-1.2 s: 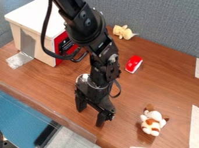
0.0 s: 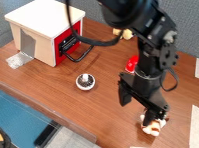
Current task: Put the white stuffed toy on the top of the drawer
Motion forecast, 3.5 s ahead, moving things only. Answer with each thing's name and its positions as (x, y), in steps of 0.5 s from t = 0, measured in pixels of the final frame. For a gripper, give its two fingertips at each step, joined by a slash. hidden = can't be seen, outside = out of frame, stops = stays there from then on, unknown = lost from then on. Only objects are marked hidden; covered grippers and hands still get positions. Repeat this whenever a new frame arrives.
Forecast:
white and brown stuffed dog: (153, 121) (153, 121) (153, 121) (148, 114) (127, 77) (90, 43) (62, 25) (40, 10)
black robot gripper: (123, 105)/(145, 125) (134, 112)/(156, 131) (141, 117)/(162, 135) (138, 113)/(155, 128) (119, 76)/(132, 87) (81, 43)/(95, 52) (54, 26)/(67, 33) (31, 12)/(44, 18)

